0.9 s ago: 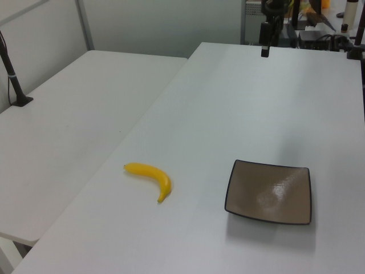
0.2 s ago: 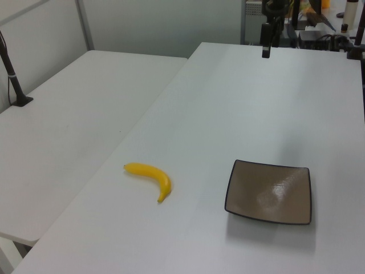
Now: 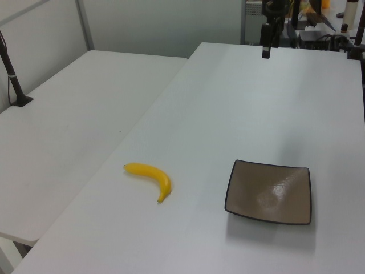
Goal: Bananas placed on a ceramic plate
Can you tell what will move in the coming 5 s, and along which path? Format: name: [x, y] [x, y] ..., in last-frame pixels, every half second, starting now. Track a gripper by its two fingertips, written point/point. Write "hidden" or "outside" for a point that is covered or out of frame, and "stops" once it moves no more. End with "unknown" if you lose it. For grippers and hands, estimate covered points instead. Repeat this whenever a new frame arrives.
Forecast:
yellow banana: [153, 176] [153, 176] [153, 176] [153, 176] [153, 176] [153, 176] [153, 176] [153, 176] [153, 176] [153, 175] [151, 164]
gripper: [275, 49]/[266, 58] [267, 56]/[256, 66] [233, 88]/[218, 96] [208, 111]/[191, 118] [192, 129]/[174, 137] [179, 153]/[160, 159] [168, 161]/[149, 166] [165, 168]/[146, 174] [162, 170]/[147, 177] [157, 173]/[150, 177] [153, 165]/[146, 168]

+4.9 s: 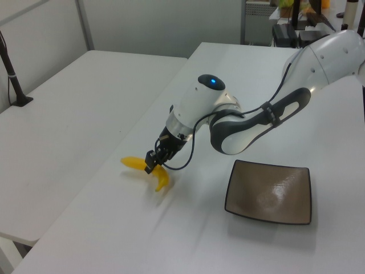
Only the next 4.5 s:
yellow banana: [150, 169] [155, 148] [186, 137] [219, 133] [249, 154] [261, 181] [262, 188] stops
gripper: [155, 169]/[148, 172] [160, 146]/[152, 148] [188, 134]/[182, 138] [222, 128]/[218, 133] [258, 144]/[255, 151] [267, 146]/[263, 162] [265, 139]/[261, 157] [271, 102]/[271, 118] [273, 63]/[268, 75] [276, 56]/[269, 67]

